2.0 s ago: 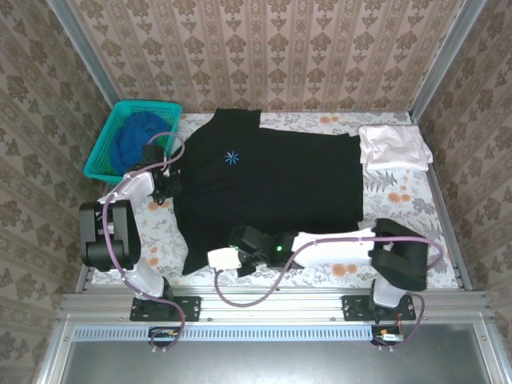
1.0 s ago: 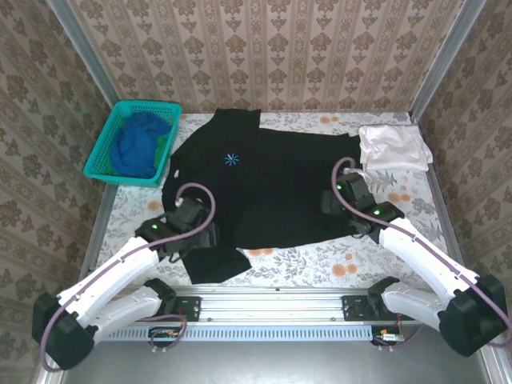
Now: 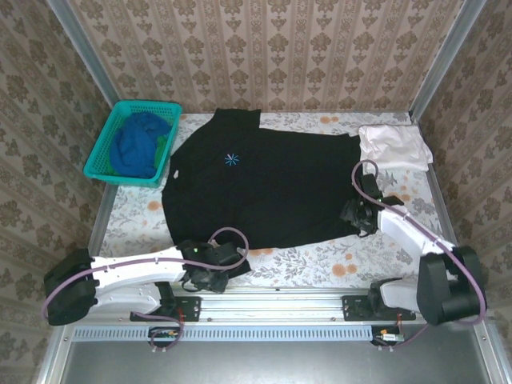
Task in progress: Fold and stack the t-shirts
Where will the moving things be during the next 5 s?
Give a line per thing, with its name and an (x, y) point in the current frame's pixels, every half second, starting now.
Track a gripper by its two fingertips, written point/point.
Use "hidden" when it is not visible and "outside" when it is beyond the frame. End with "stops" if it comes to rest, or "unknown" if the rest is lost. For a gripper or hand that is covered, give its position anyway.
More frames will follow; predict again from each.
black t-shirt: (256, 190) (256, 190) (256, 190) (256, 190) (257, 190) (258, 192) (260, 190) (260, 188) (261, 183) (262, 177) (265, 173)
robot's left gripper: (213, 282)/(220, 284) (213, 275)/(213, 275) (208, 266)/(209, 266) (210, 265)/(210, 265) (210, 265)/(210, 265) (210, 265)/(211, 265) (207, 243)/(207, 243) (199, 240)/(199, 240) (196, 234)/(196, 234) (201, 208)/(201, 208) (213, 162)/(213, 162)
robot's right gripper: (347, 214)/(363, 223) (346, 211)/(349, 212) (351, 229)/(359, 232) (343, 211)/(355, 216) (354, 218)/(355, 219) (351, 237)/(365, 244) (351, 248)/(364, 255) (358, 244)/(358, 244) (365, 233)/(366, 233) (370, 210)/(371, 211) (353, 170)/(354, 171)

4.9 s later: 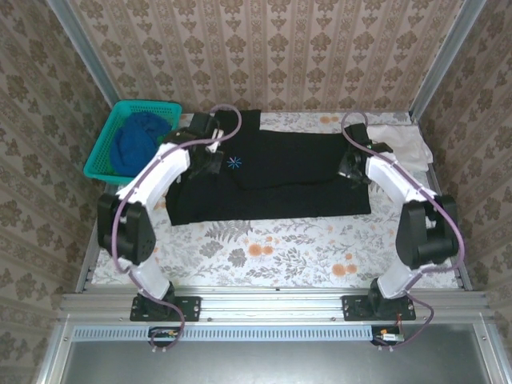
robot's left gripper: (213, 166)/(213, 166) (225, 147)/(226, 147) (215, 160)/(215, 160) (195, 183)/(195, 183) (207, 171)/(207, 172) (205, 167)/(205, 167) (185, 185)/(185, 185) (185, 208)/(185, 208) (201, 177)/(201, 177) (203, 175)/(203, 175) (196, 167)/(201, 170)
robot's right gripper: (354, 173)/(355, 173) (354, 172)/(355, 172) (356, 175)/(357, 176) (365, 204)/(366, 204) (359, 190)/(360, 191) (357, 180)/(358, 181) (368, 199)/(368, 199) (365, 211)/(366, 211) (363, 191)/(364, 191) (359, 186)/(359, 186) (355, 179)/(365, 182)

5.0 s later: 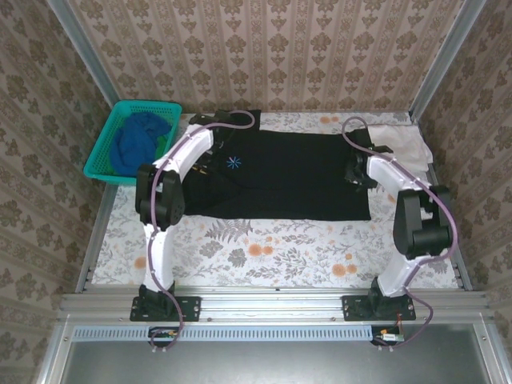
black t-shirt: (265, 173) (265, 173) (266, 178) (266, 178) (260, 183) (257, 187) stops
robot's left gripper: (196, 168)/(200, 170) (175, 174)/(196, 180) (171, 218)/(191, 216) (179, 211)/(179, 211) (165, 226)/(166, 226) (168, 207)/(183, 204) (199, 209)/(211, 207) (216, 185)/(217, 185) (221, 181)/(234, 183) (163, 198)/(192, 190) (184, 201)/(194, 197)
robot's right gripper: (355, 179)/(365, 181) (334, 203)/(343, 205) (336, 210)/(346, 212) (345, 214)/(355, 216) (346, 219)/(355, 222) (344, 211)/(353, 214) (342, 210)/(351, 213) (342, 210)/(351, 212) (341, 210)/(350, 213) (281, 196)/(294, 195) (220, 189)/(232, 182)

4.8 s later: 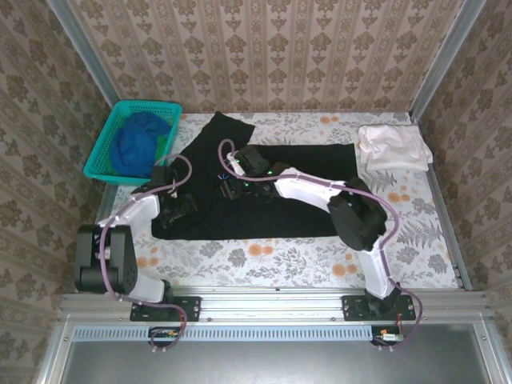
robot's left gripper: (174, 216)/(192, 208) (191, 199)/(195, 198) (181, 198)/(193, 193) (179, 203)/(197, 197) (198, 193)/(200, 192) (162, 220)/(183, 213) (156, 244)/(174, 230) (152, 229)/(175, 215) (194, 190)/(212, 190) (207, 185)/(207, 185) (207, 177)/(207, 177)
robot's right gripper: (227, 188)/(239, 182) (217, 190)/(227, 183) (229, 184)/(229, 184) (246, 175)/(247, 175) (248, 178)/(248, 178) (249, 181)/(259, 179) (280, 200)/(293, 200) (296, 218)/(310, 218) (297, 215)/(311, 215) (300, 216)/(314, 217) (302, 216)/(317, 217)

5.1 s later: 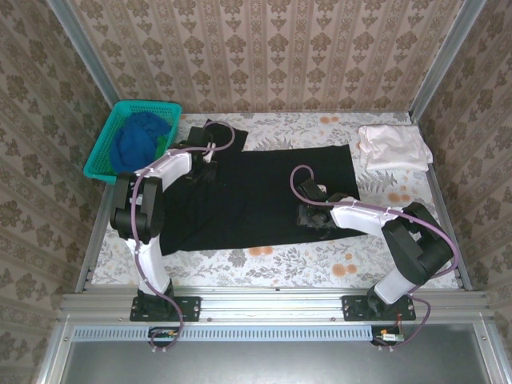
robot's left gripper: (207, 176)/(207, 176) (202, 166)/(202, 166) (185, 159)/(211, 160) (198, 131)/(222, 131) (194, 133)/(216, 128) (210, 131)/(216, 129) (214, 132)/(216, 131) (194, 167)/(210, 165) (206, 178)/(213, 177) (211, 161)/(211, 161) (211, 153)/(212, 154)
robot's right gripper: (303, 216)/(317, 217) (304, 219)/(318, 220) (307, 199)/(322, 200) (328, 149)/(345, 153) (333, 142)/(350, 146) (336, 150)/(342, 151) (344, 156)/(345, 157) (337, 167)/(344, 169) (335, 167)/(342, 169) (334, 168)/(341, 170) (333, 171)/(340, 173)

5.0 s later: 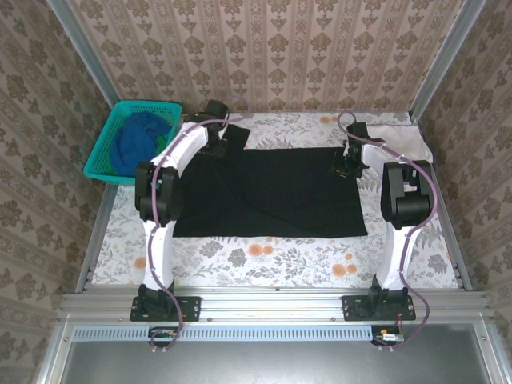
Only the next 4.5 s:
robot's left gripper: (211, 154)/(212, 154) (187, 168)/(213, 172) (163, 226)/(185, 220) (167, 222)/(174, 219) (166, 223)/(173, 220) (166, 224)/(171, 222) (165, 225)/(169, 223) (163, 225)/(170, 222) (163, 226)/(170, 222) (158, 226)/(174, 218)
robot's right gripper: (333, 171)/(340, 173) (325, 172)/(333, 174) (291, 198)/(303, 197) (307, 206)/(319, 204) (325, 207)/(334, 206) (336, 199)/(336, 199) (338, 205)/(345, 205) (352, 209)/(365, 212) (361, 212)/(362, 212) (357, 214)/(368, 217)

